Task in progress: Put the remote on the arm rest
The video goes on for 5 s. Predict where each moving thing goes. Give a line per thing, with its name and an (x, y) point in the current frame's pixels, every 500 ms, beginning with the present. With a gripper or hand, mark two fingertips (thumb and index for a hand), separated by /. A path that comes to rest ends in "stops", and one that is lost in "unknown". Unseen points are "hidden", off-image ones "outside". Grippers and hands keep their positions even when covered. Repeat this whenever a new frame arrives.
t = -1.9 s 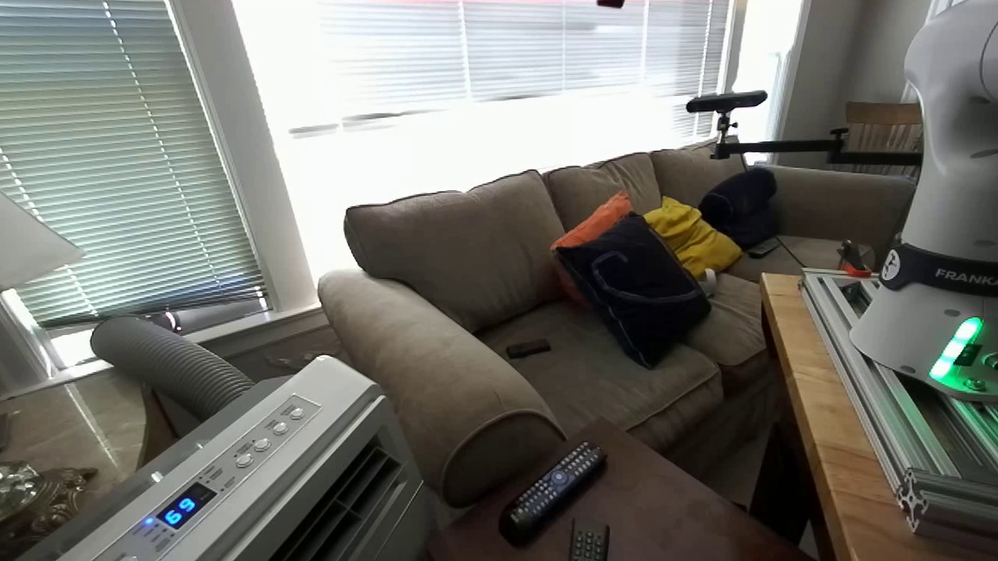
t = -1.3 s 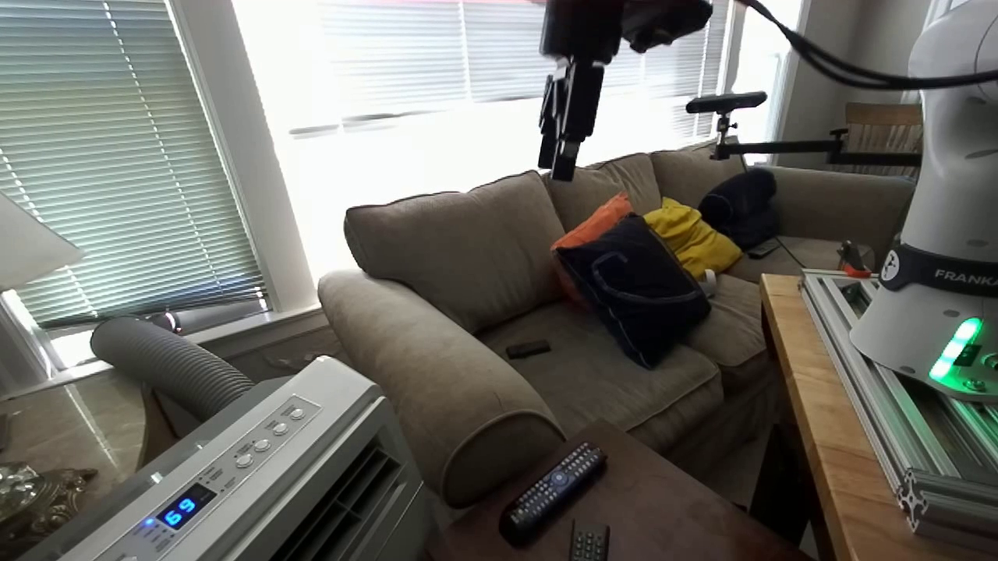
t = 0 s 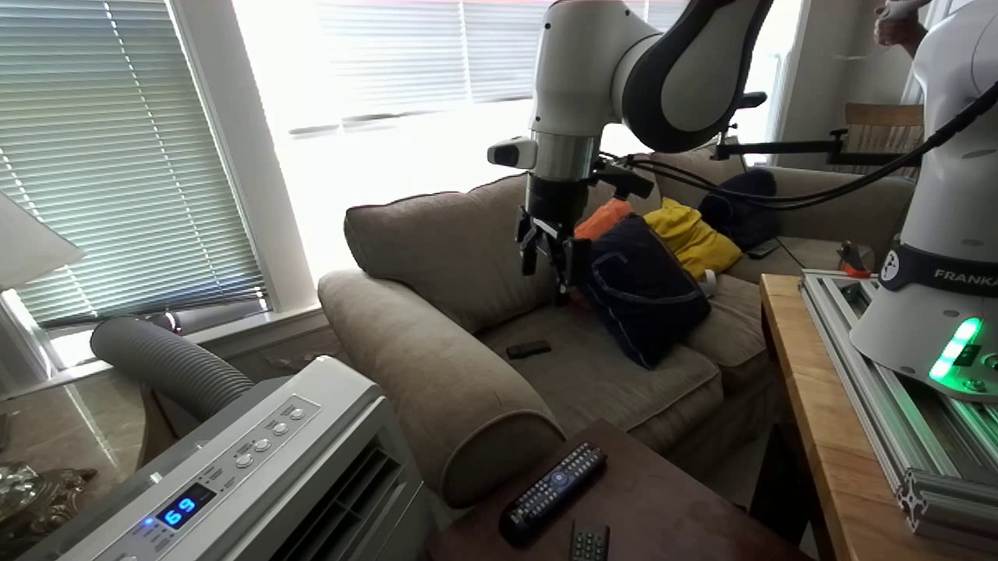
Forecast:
human hand: (883, 11)/(876, 23) (904, 81)/(897, 89) (906, 113)/(898, 121) (886, 121)/(874, 132) (863, 122)/(850, 133) outside outside outside outside outside outside
gripper: (527, 275)/(557, 304) (555, 296)/(592, 324) (602, 352)/(645, 382) (611, 400)/(647, 442) (585, 421)/(617, 464) (573, 433)/(604, 478) (568, 435)/(602, 477) (558, 451)/(594, 491) (557, 471)/(582, 498) (560, 475)/(580, 497) (557, 468)/(576, 490)

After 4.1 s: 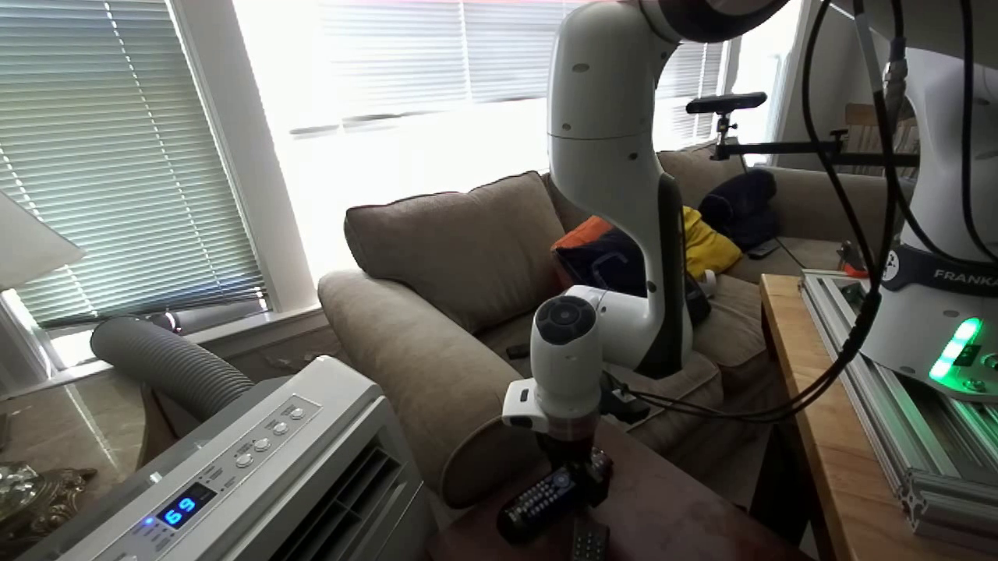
long black remote control: (555, 494) (552, 487) (548, 476) (537, 433) (527, 391) (490, 352) (484, 327) (491, 322) (487, 336) (467, 343) (452, 342)
human hand: outside outside outside outside (856, 14)/(841, 25) (849, 25)/(835, 35) (870, 24)/(858, 36) (895, 16)/(886, 30) outside (904, 36)/(895, 45) (892, 52)/(880, 62)
gripper: (558, 473)/(581, 498) (560, 475)/(580, 497) (552, 458)/(571, 480) (541, 412)/(558, 434) (538, 381)/(548, 403) (501, 349)/(498, 369) (500, 327)/(488, 342) (504, 324)/(487, 335) (509, 343)/(492, 355) (475, 344)/(454, 353) (469, 346)/(447, 355)

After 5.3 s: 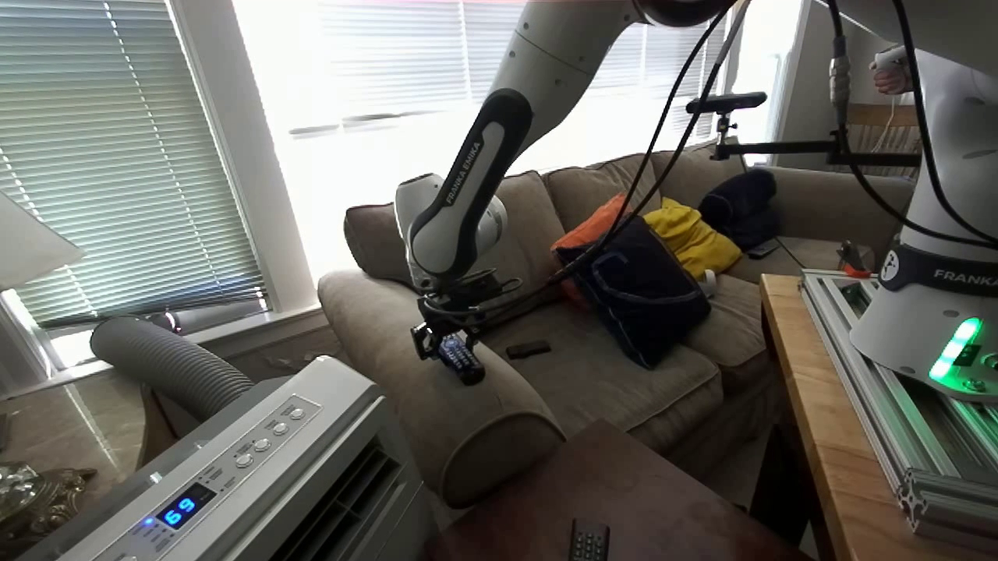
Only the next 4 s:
gripper: (470, 357)/(449, 366) (463, 359)/(441, 369) (464, 360)/(437, 371) (468, 339)/(428, 357) (461, 282)/(425, 302) (495, 228)/(474, 251) (520, 203)/(510, 224) (585, 209)/(575, 225) (593, 210)/(584, 226)

